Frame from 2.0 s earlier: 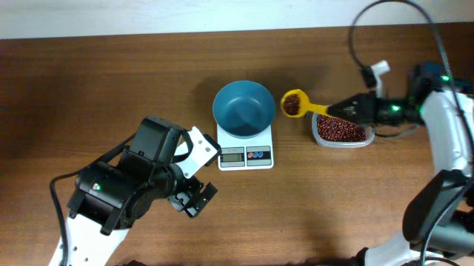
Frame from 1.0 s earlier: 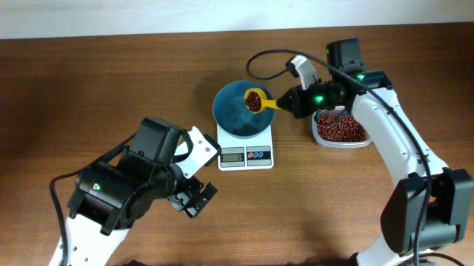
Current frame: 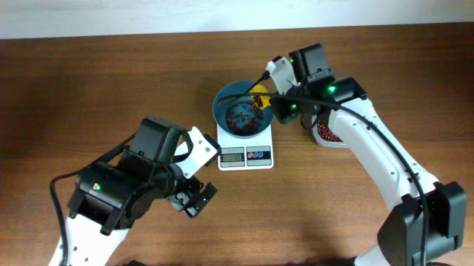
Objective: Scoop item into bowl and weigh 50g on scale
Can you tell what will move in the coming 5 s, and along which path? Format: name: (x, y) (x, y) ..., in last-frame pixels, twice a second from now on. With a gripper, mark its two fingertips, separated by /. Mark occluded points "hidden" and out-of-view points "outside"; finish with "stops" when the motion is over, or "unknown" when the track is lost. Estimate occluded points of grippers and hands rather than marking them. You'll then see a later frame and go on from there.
yellow measuring scoop: (263, 97) (260, 95) (278, 91) (307, 85) (326, 97) (341, 119) (347, 129) (344, 126) (339, 124) (333, 123) (336, 121)
clear plastic container of red beans: (343, 127) (343, 127) (343, 127) (343, 127) (344, 127) (346, 127) (343, 126) (332, 125) (323, 124) (316, 124) (319, 123)
robot's right gripper: (274, 103)/(274, 103) (269, 101)/(269, 100) (268, 102)/(268, 101) (283, 95)/(283, 95) (358, 127)/(358, 127) (364, 127)/(364, 127) (341, 129)/(341, 129) (345, 127)/(346, 127) (345, 125)/(345, 125) (343, 124)/(343, 124) (352, 123)/(352, 123)

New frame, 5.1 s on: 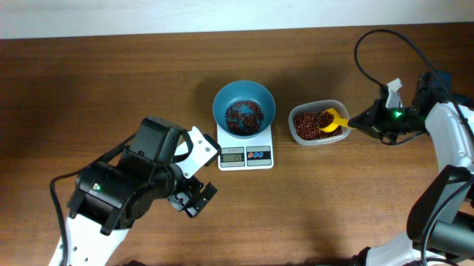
yellow measuring scoop: (336, 121) (335, 120) (336, 121) (332, 124) (329, 117) (313, 110) (290, 104) (267, 99) stops
robot's right gripper: (351, 123)/(351, 123) (350, 126)/(350, 126) (353, 124)/(353, 124) (351, 127)/(351, 127) (349, 122)/(349, 122) (336, 116)/(336, 116) (304, 99)/(304, 99) (284, 100)/(285, 100) (276, 98)/(276, 98) stops

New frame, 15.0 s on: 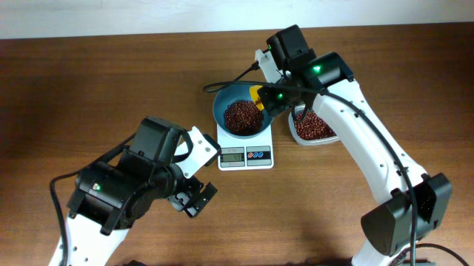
yellow measuring scoop: (259, 97) (259, 97) (258, 96) (257, 95) (258, 95) (258, 95) (258, 95) (258, 94) (257, 93) (257, 87) (283, 94)
robot's right gripper: (270, 100)/(271, 100) (270, 100)/(270, 99) (269, 98)/(269, 98) (268, 98)/(268, 98) (269, 99)/(269, 99) (269, 98)/(269, 98) (270, 99)/(270, 99) (270, 98)/(270, 98) (269, 96)/(269, 96) (267, 88)/(267, 88) (312, 100)/(312, 100)

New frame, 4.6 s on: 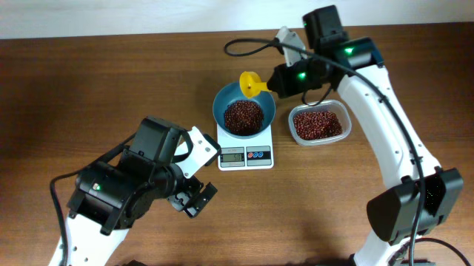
yellow measuring scoop: (257, 86) (290, 97) (323, 107) (343, 114) hidden (473, 136) (427, 153) (393, 153) (376, 171) (381, 184) (383, 191)
robot's right gripper: (271, 87)/(271, 87) (319, 103)/(319, 103) (350, 111)/(350, 111) (344, 106)/(345, 105) (396, 72)/(397, 72) outside (428, 168)/(428, 169) (398, 162)/(398, 162) (382, 179)/(382, 179) (375, 175)/(391, 200) (390, 196)/(403, 231)

